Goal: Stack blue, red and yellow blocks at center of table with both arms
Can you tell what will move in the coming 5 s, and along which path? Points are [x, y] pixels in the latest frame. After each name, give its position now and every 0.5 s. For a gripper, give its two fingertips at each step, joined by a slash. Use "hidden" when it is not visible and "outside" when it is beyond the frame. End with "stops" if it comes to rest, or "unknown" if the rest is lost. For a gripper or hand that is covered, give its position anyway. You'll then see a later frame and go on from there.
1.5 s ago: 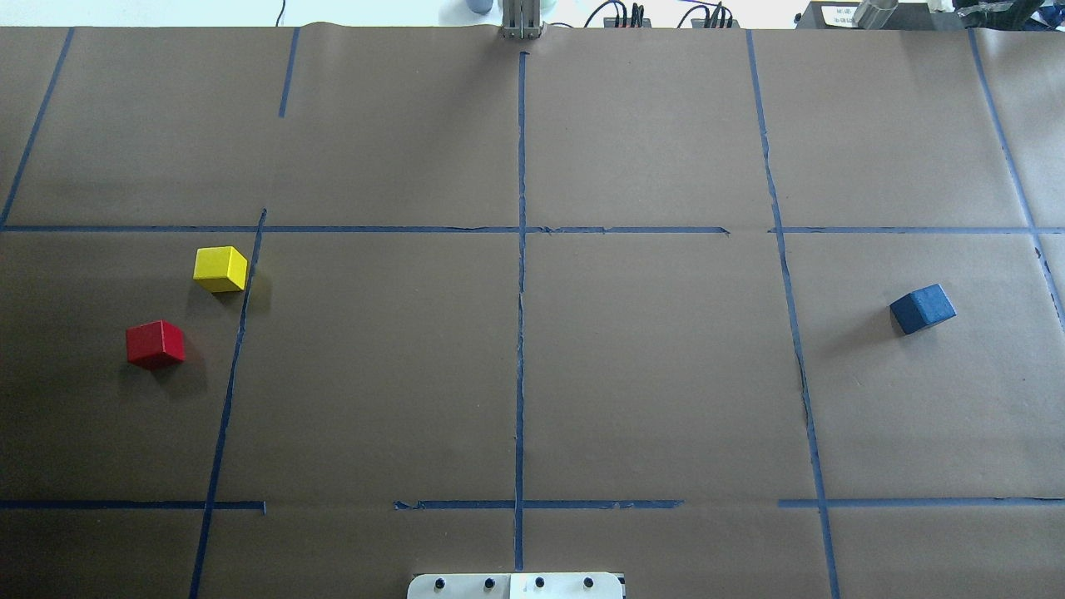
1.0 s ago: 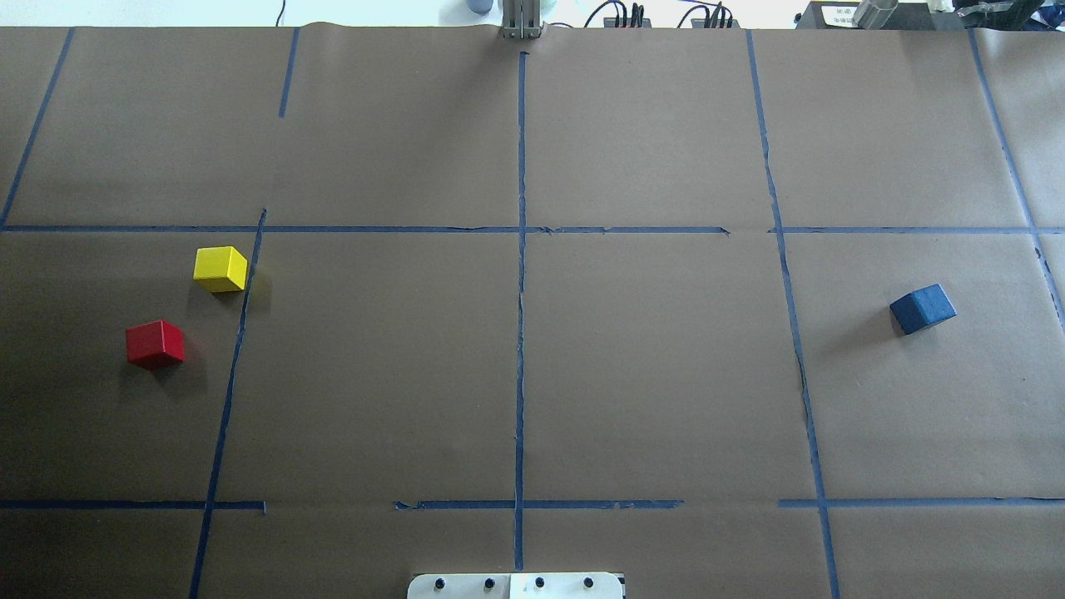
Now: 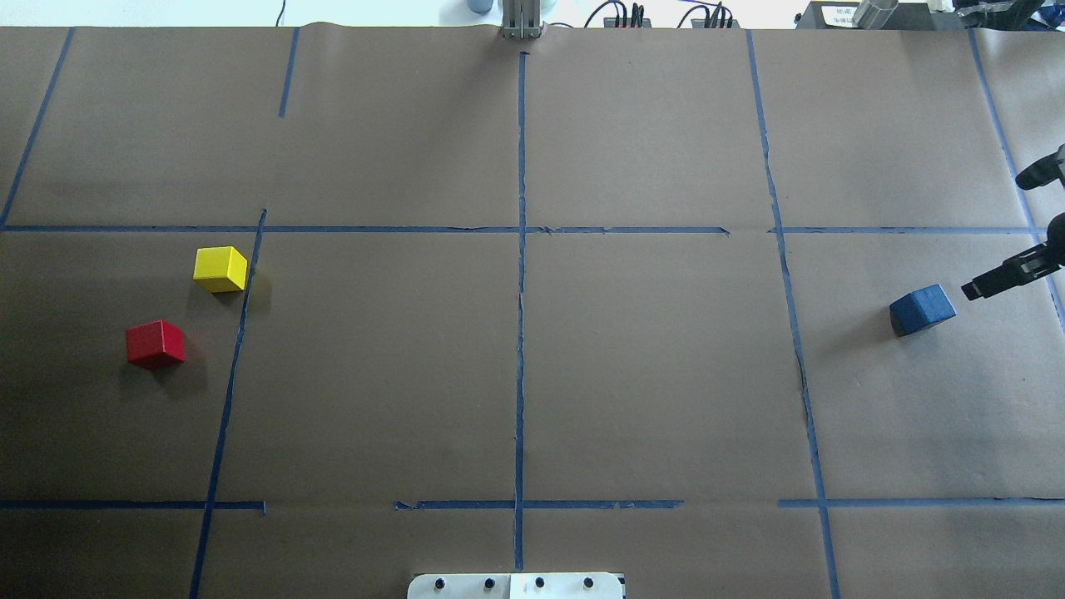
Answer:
blue block: [922, 310] [922, 310] [922, 310] [909, 301] [857, 292] [710, 293] [563, 294] [513, 307] stops
robot's right gripper: [961, 297]/[1009, 275] [906, 306]/[955, 287] [895, 316]/[944, 298] [898, 318]/[926, 308] [835, 291]/[864, 284] [664, 282]/[698, 280] [524, 296]/[561, 298] [489, 311]/[525, 313] [494, 316]/[530, 317] [482, 310]/[541, 312] [505, 255]/[568, 258]

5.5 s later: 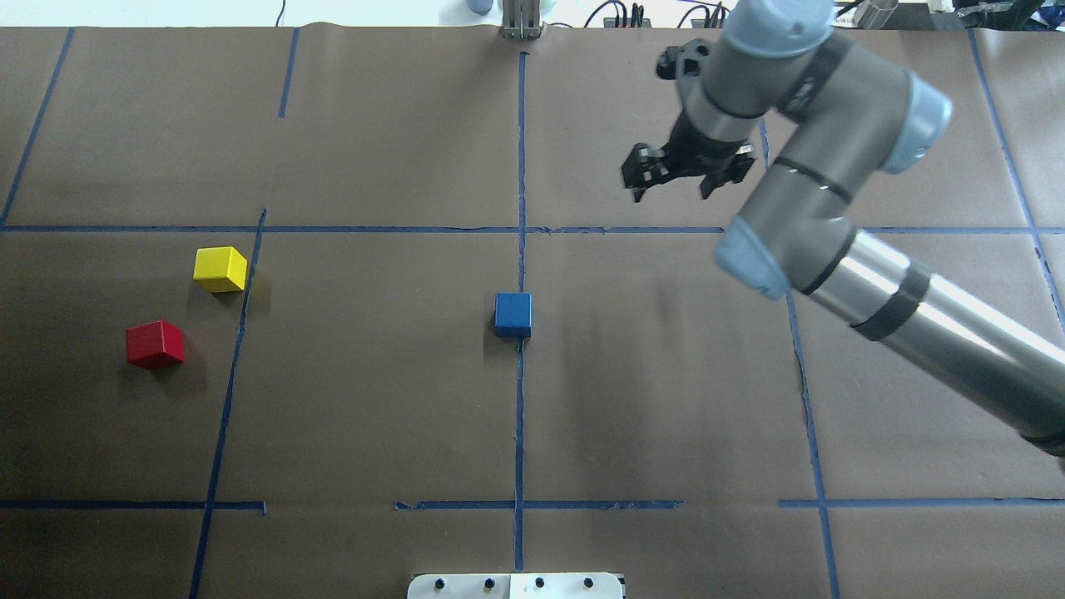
robot's left gripper: outside outside outside/[43, 248] [88, 302]/[155, 294] [108, 349]/[177, 332] [112, 364]/[180, 348] [112, 365]/[180, 354] [116, 366]/[176, 356] [125, 362]/[183, 353] [132, 360]/[184, 352] [146, 350]/[185, 345]
robot's right gripper: [631, 202]/[692, 200] [851, 185]/[907, 168] outside outside outside stops

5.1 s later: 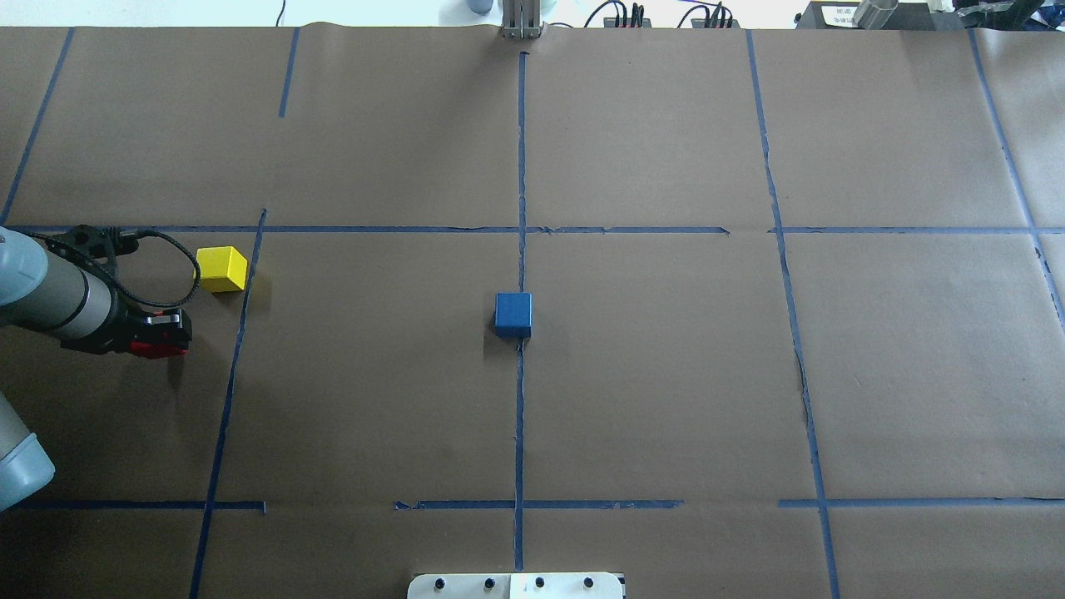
red block: [160, 336] [267, 294] [419, 280] [477, 292] [510, 305] stops
robot's left gripper: [156, 344]/[195, 338] [254, 307]/[293, 303] [398, 294]/[437, 291] [470, 308]/[509, 308] [494, 316]/[533, 318] [494, 319]/[532, 320] [495, 319]/[533, 321] [494, 318]/[534, 319] [477, 288]/[543, 287] [377, 246]/[444, 244] [200, 242]/[268, 247]

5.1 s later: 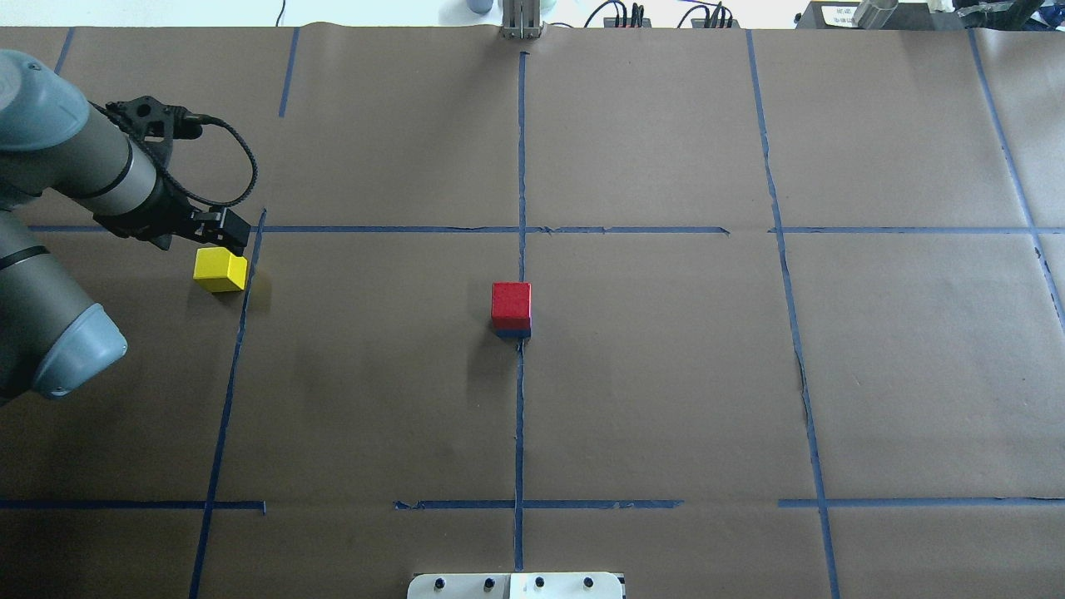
yellow block: [220, 270] [220, 270] [220, 270] [220, 270] [220, 270] [221, 270] [240, 258] [335, 245] [431, 251] [469, 270] [507, 290]
robot's left gripper: [177, 245]/[245, 250] [149, 252]/[214, 257] [159, 251]/[222, 253] [170, 253]/[232, 254] [186, 259]/[245, 260] [205, 273]/[248, 273] [223, 264]/[259, 265] [332, 238]/[371, 237] [470, 266]/[511, 262] [507, 293]/[548, 289] [495, 298]/[535, 294]

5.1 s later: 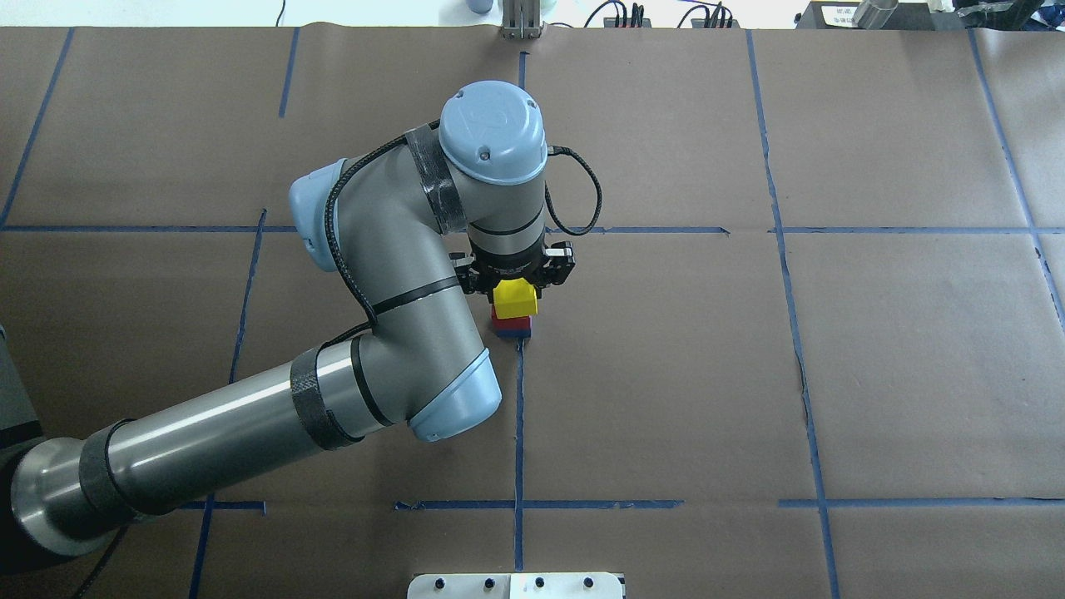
robot's left gripper: [494, 297]/[534, 293] [494, 294]/[534, 290] [491, 294]/[530, 291] [490, 295]/[530, 291] [484, 293]/[544, 288] [470, 273]/[540, 266] [350, 243]/[421, 246] [121, 191]/[188, 211] outside outside outside

